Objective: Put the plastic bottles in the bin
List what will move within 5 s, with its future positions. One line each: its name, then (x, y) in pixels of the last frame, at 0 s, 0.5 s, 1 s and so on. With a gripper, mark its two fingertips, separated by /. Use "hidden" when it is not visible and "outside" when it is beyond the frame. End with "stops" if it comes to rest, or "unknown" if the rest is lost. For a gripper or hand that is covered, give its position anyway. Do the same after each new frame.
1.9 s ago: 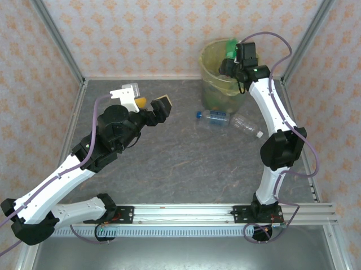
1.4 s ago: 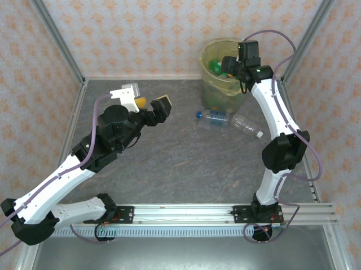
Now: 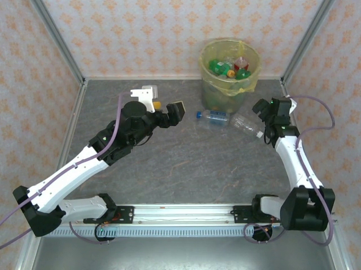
clear bottle with white cap: (246, 125) (246, 125) (246, 125) (245, 125) (244, 125) (244, 126) (244, 125) (246, 124) (253, 113) (262, 95) (268, 57)
robot's left gripper: (160, 103)/(181, 103) (158, 103)/(179, 103) (153, 102)/(173, 101) (152, 105)/(173, 105) (154, 106)/(174, 106) (157, 106)/(177, 107) (171, 113)/(190, 115) (172, 113)/(190, 115) (170, 112)/(189, 113) (159, 106)/(180, 105) (140, 96)/(162, 90)
robot's right gripper: (262, 106)/(278, 119) (250, 111)/(263, 124) (245, 112)/(258, 124) (243, 114)/(256, 126) (237, 124)/(250, 135) (235, 131)/(247, 139) (237, 133)/(245, 139) (238, 134)/(244, 139) (242, 132)/(246, 135) (252, 111)/(256, 114) (254, 69)/(257, 73)

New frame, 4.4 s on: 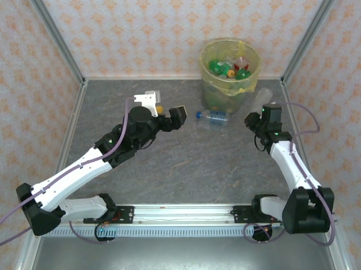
clear bottle with white cap: (259, 104) (272, 57) (251, 58) (229, 59) (212, 59) (212, 58) (212, 59) (212, 62) stops
robot's left gripper: (162, 107)/(182, 107) (144, 97)/(166, 91) (133, 97)/(154, 90) (125, 99)/(145, 90) (127, 102)/(148, 93) (144, 104)/(165, 98) (146, 103)/(167, 98) (144, 103)/(164, 97) stops
robot's right gripper: (249, 118)/(253, 121) (257, 73)/(260, 77) (227, 59)/(230, 63) (216, 47)/(219, 57) (212, 39)/(219, 54) (221, 42)/(233, 56) (203, 37)/(216, 48) (195, 39)/(208, 50) (208, 43)/(221, 55) (202, 41)/(215, 52) (202, 42)/(215, 53)

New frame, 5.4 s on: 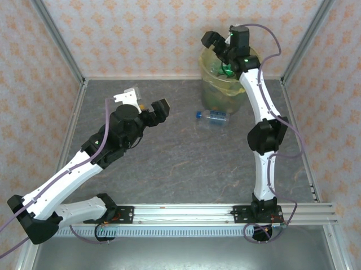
clear bottle with blue cap and label: (214, 117) (214, 117) (214, 117) (214, 117) (214, 117) (214, 118) (215, 125) (214, 126) (214, 125) (213, 125) (216, 131)
robot's left gripper: (143, 106)/(163, 100) (158, 109)/(179, 106) (169, 112)/(188, 110) (178, 108)/(189, 104) (188, 109)/(196, 106) (190, 114)/(197, 112) (193, 132)/(200, 131) (195, 148)/(204, 146) (171, 127)/(187, 121) (148, 126)/(163, 118) (142, 126)/(157, 118)
robot's right gripper: (204, 39)/(218, 50) (220, 53)/(238, 63) (230, 97)/(246, 107) (233, 108)/(248, 118) (237, 109)/(252, 120) (237, 113)/(252, 124) (235, 112)/(250, 124) (234, 119)/(248, 129) (219, 120)/(232, 128) (208, 119)/(220, 126) (212, 126)/(221, 131)

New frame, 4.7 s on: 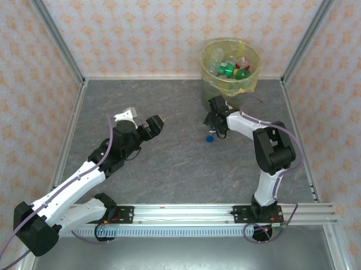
clear bottle with blue cap and label: (213, 125) (219, 140) (222, 156) (224, 156) (224, 156) (224, 155) (225, 151) (228, 126) (237, 78) (237, 59) (237, 53)
robot's left gripper: (144, 126)/(159, 118) (143, 127)/(159, 119) (147, 128)/(163, 120) (147, 125)/(162, 117) (145, 126)/(161, 119) (146, 127)/(162, 120) (145, 127)/(161, 120) (142, 110)/(158, 102) (142, 102)/(159, 94) (138, 100)/(155, 93) (135, 101)/(152, 93)
robot's right gripper: (209, 122)/(220, 127) (215, 135)/(225, 139) (218, 150)/(232, 156) (221, 142)/(236, 147) (220, 141)/(235, 145) (220, 145)/(233, 149) (222, 143)/(233, 146) (229, 115)/(239, 120) (246, 53)/(257, 60) (244, 37)/(256, 43) (244, 28)/(255, 33)

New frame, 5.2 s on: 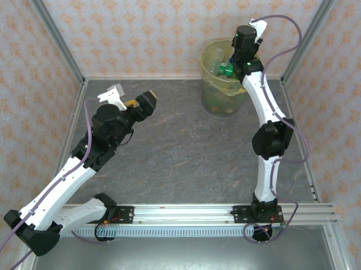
clear bottle with blue cap and label: (238, 53) (235, 53) (234, 55) (235, 55) (236, 55) (232, 56) (230, 59) (230, 61) (230, 61) (231, 59) (234, 57)
robot's right gripper: (244, 31)/(254, 36) (237, 32)/(248, 37) (229, 39)/(245, 46) (239, 31)/(255, 38) (241, 35)/(253, 42) (232, 44)/(244, 49) (224, 50)/(236, 55) (230, 37)/(242, 42) (222, 50)/(232, 54) (206, 48)/(215, 51) (200, 48)/(208, 51)

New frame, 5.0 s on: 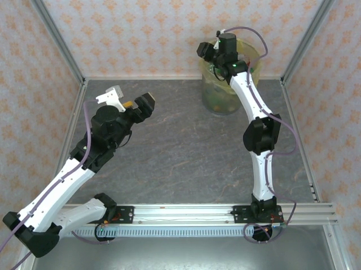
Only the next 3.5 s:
robot's left gripper: (131, 102)/(149, 94) (130, 102)/(147, 94) (122, 100)/(143, 93) (106, 120)/(128, 113) (93, 135)/(112, 127) (98, 126)/(117, 120) stops
robot's right gripper: (200, 48)/(208, 51) (205, 47)/(214, 51) (226, 55)/(240, 62) (249, 107)/(269, 116) (255, 129)/(275, 138) (251, 123)/(269, 131) stops

